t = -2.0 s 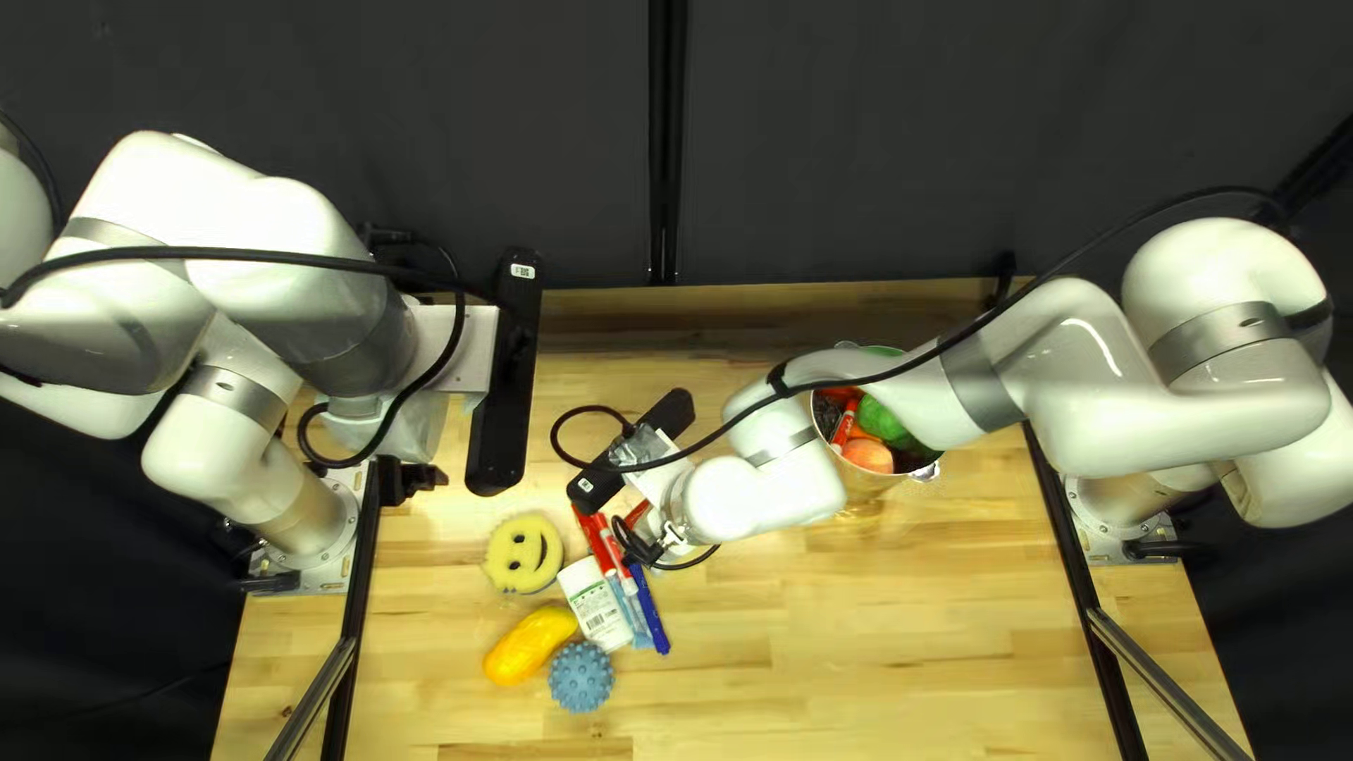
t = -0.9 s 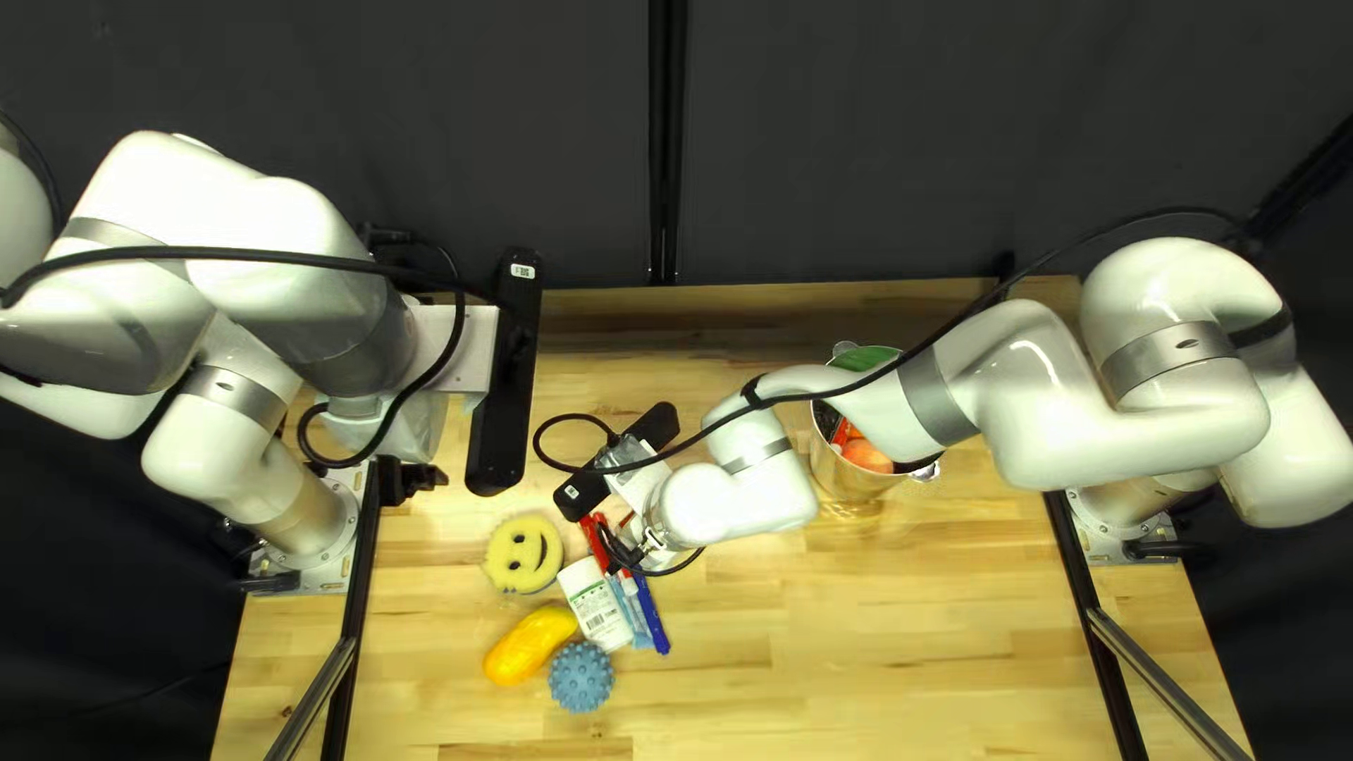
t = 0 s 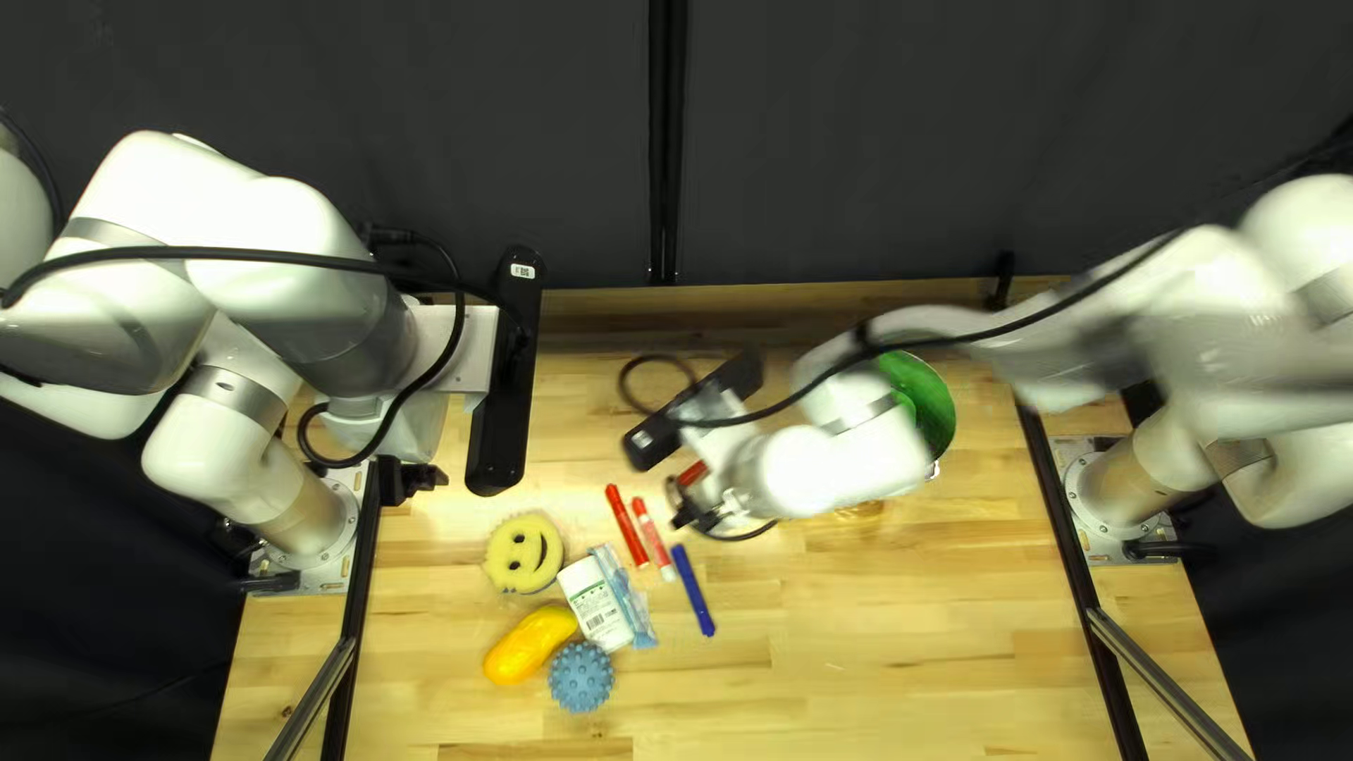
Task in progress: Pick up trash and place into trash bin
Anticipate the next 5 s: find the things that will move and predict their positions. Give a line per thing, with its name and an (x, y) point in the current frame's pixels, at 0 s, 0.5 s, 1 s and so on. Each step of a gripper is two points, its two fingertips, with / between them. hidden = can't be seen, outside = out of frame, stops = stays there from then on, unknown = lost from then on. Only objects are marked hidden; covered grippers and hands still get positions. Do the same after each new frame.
red and white packet: (702, 490) (854, 411) (859, 431) hidden hidden hidden (860, 433) stops
blue marker: (693, 590) (742, 571) (783, 557) (815, 544) hidden hidden hidden (841, 537) stops
red and white marker: (653, 539) (694, 523) (721, 512) (745, 501) stops
red marker: (628, 526) (658, 512) (667, 510) (648, 518) stops
right gripper: (702, 501)/(719, 488) (850, 422)/(867, 409) (829, 424)/(889, 386) (776, 500)/(845, 450) (774, 544)/(844, 491) (774, 586)/(845, 532) (781, 609)/(852, 551) (805, 621)/(875, 565) (813, 615)/(883, 562) stops

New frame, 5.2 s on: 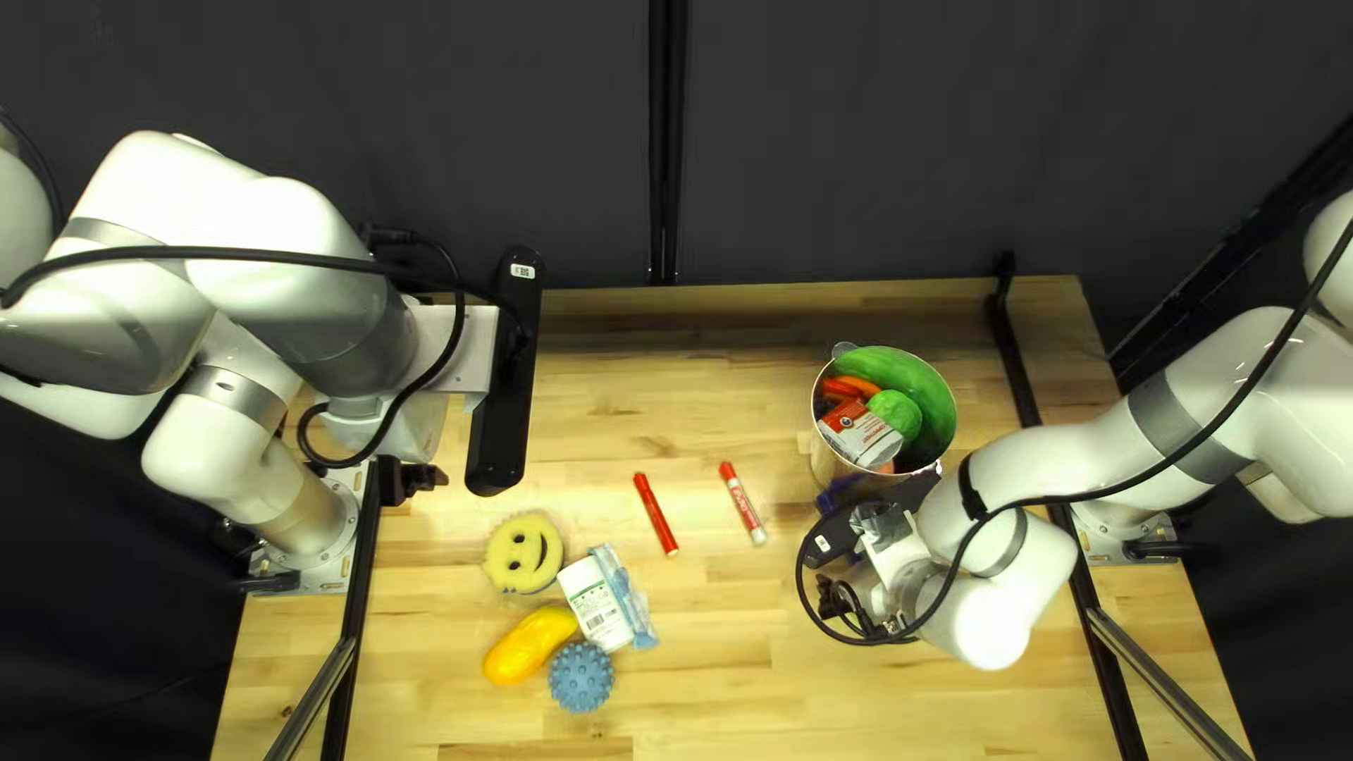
blue marker: (841, 537) (841, 537) (841, 537) (841, 537) (841, 537) (841, 537) (841, 537) (839, 539) (839, 528) (853, 483) (878, 411)
right gripper: (818, 611)/(888, 558) (798, 624)/(870, 571) (818, 594)/(886, 537) (820, 566)/(883, 507) (818, 590)/(885, 532) (816, 602)/(883, 545) (816, 603)/(882, 547) (828, 591)/(873, 555) (846, 562)/(858, 553) (862, 517)/(875, 508) (882, 459)/(899, 447)

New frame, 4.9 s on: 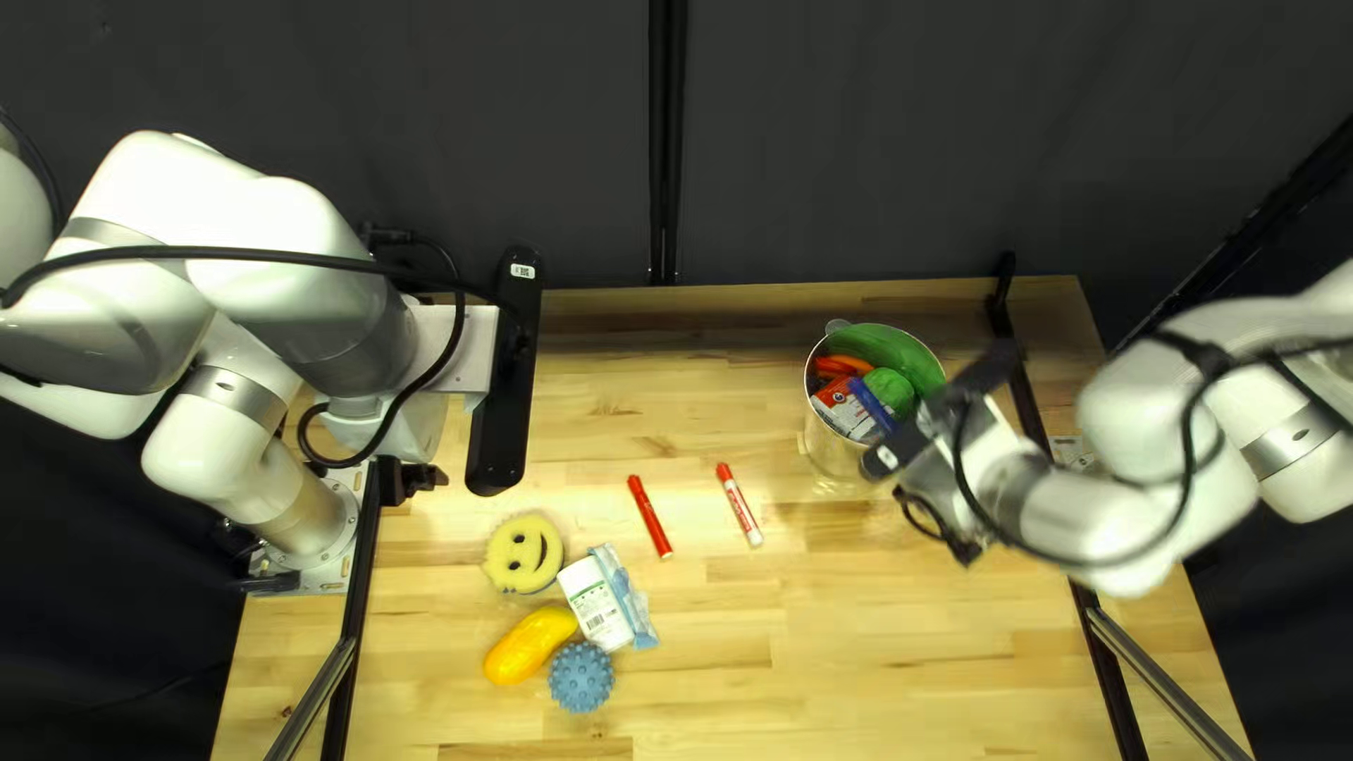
blue marker: (879, 414) (873, 400) (866, 385) (859, 371) stops
red and white marker: (738, 505) (738, 505) (738, 505) (738, 505) (738, 505) (738, 505) (736, 506) (746, 495) (837, 425) (874, 396) (885, 399)
right gripper: (894, 448)/(907, 440) (843, 495)/(875, 470) (793, 541)/(843, 501) (742, 588)/(811, 531) (731, 584)/(799, 528) (723, 577)/(788, 523) (724, 562)/(772, 520) (759, 525)/(772, 516) (854, 457)/(867, 446) (870, 459)/(928, 405) (795, 552)/(862, 497)

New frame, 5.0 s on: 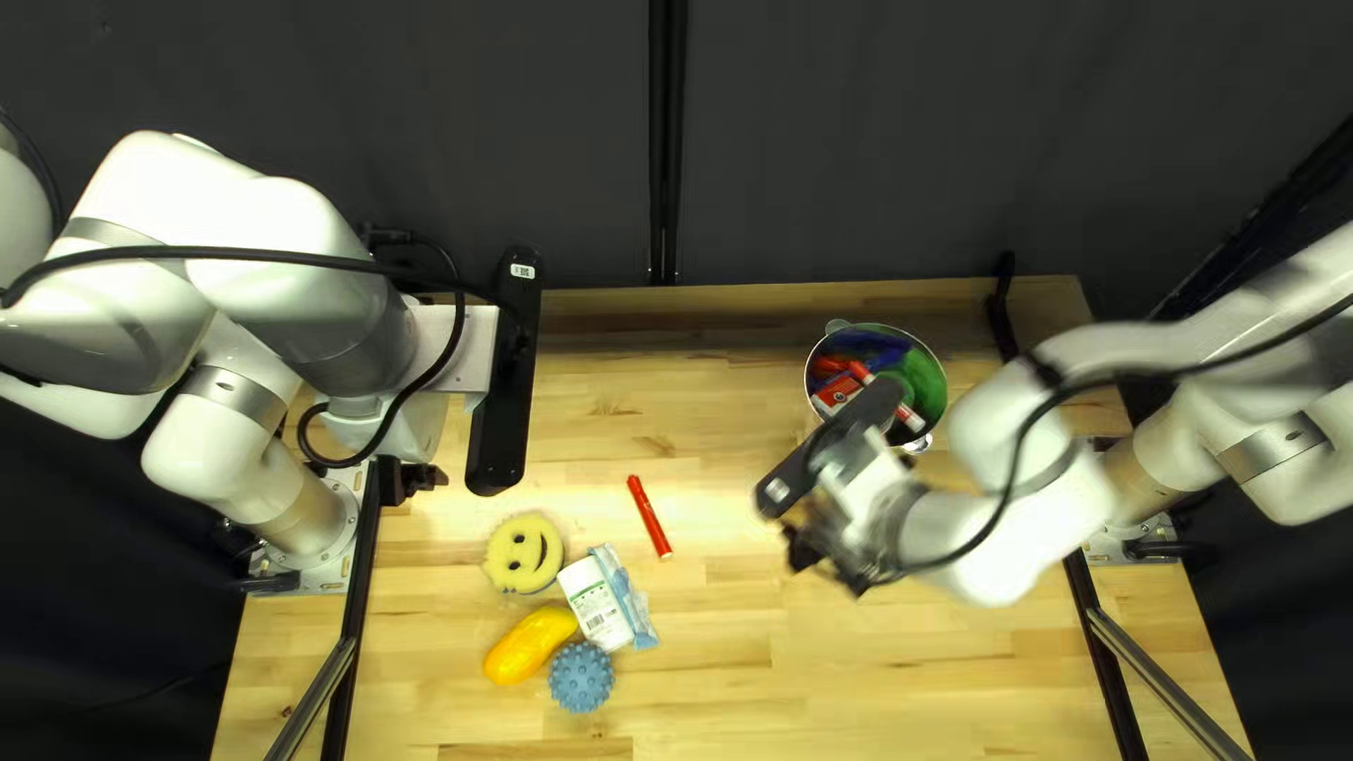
red marker: (649, 516) (649, 516) (649, 516) (649, 516) (649, 516) hidden hidden hidden (799, 514) (801, 513) hidden
right gripper: (789, 560)/(856, 505) (675, 615)/(745, 558) (649, 606)/(719, 549) (635, 603)/(702, 546) (642, 592)/(700, 542) (694, 575)/(727, 548) (739, 564)/(758, 551) (759, 574)/(801, 546) (780, 583)/(843, 541) (768, 576)/(842, 533) (761, 566)/(836, 525)

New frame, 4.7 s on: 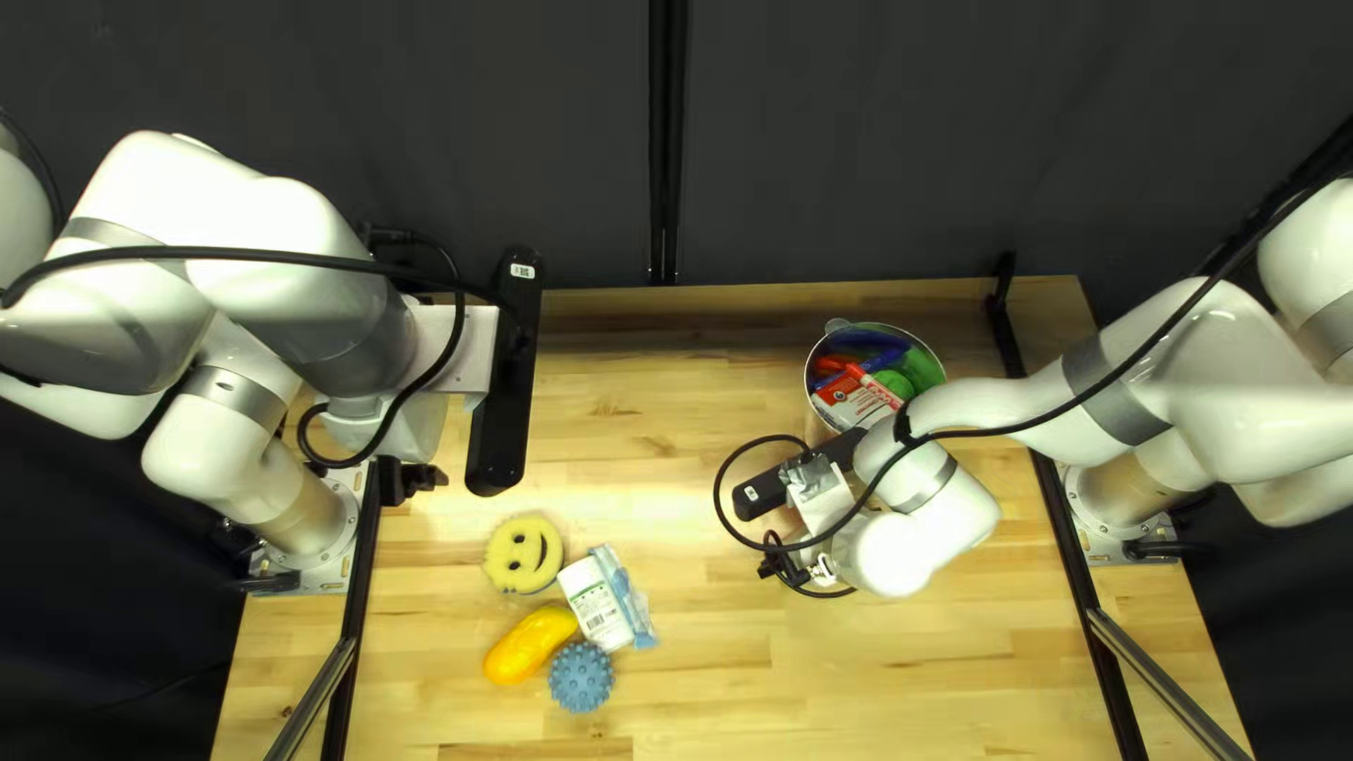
red marker: (803, 512) hidden hidden hidden hidden (808, 509) (812, 499) (815, 488) (854, 419) (876, 379) (882, 372)
right gripper: (761, 571)/(835, 531) (761, 563)/(837, 522) (734, 586)/(810, 545) (749, 583)/(824, 545) (764, 581)/(838, 544) (780, 574)/(849, 541) (799, 551)/(844, 530) (818, 527)/(838, 518) (870, 450)/(884, 441) (881, 425)/(918, 392) (891, 474)/(938, 412)

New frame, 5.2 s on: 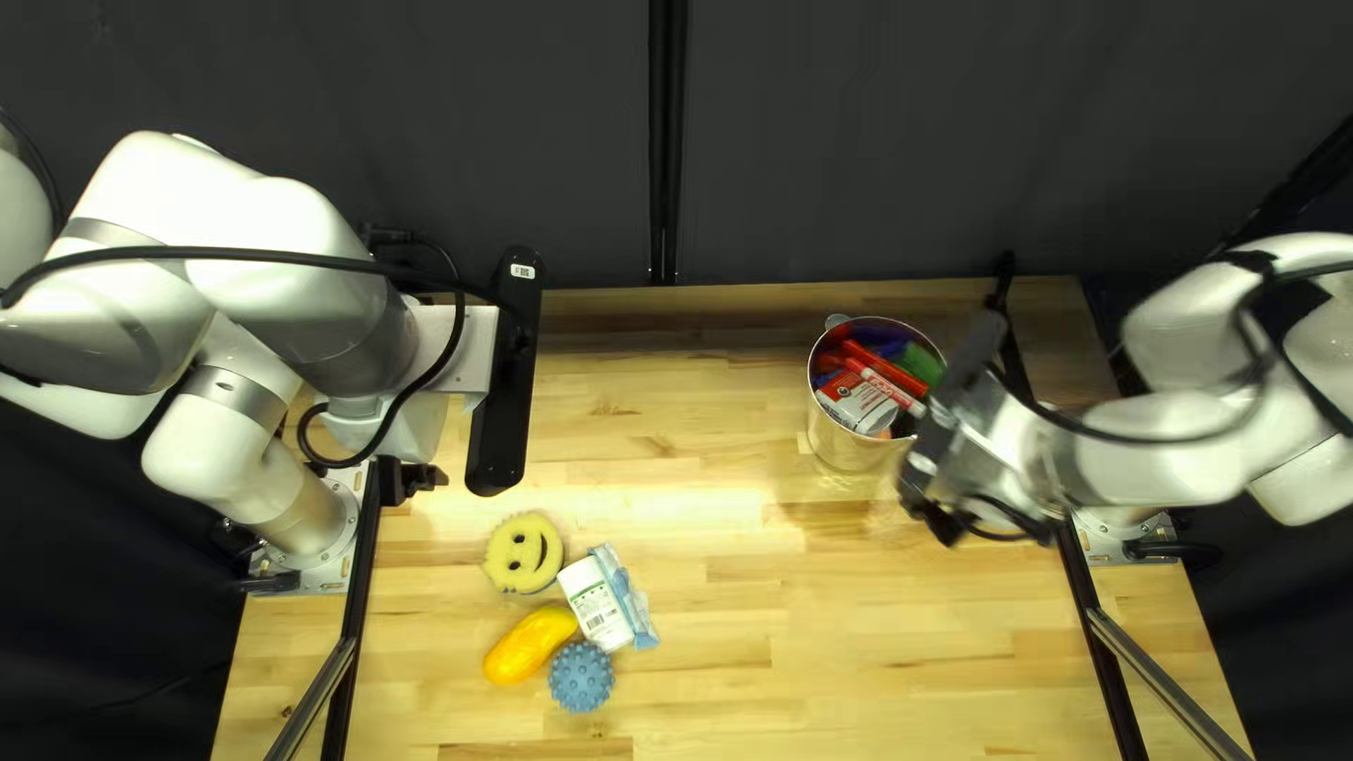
left gripper: (444, 480)/(440, 387) (444, 480)/(440, 387) (444, 480)/(440, 387) (448, 482)/(445, 389) (469, 495)/(474, 400) (490, 553)/(506, 456) (511, 611)/(538, 512) (532, 670)/(570, 568) (544, 690)/(582, 592) (556, 708)/(593, 614) (567, 723)/(602, 632)
right gripper: (905, 503)/(947, 433) (958, 507)/(980, 431) (1012, 511)/(1012, 429) (1065, 503)/(1048, 417) (1114, 450)/(1097, 366) stops

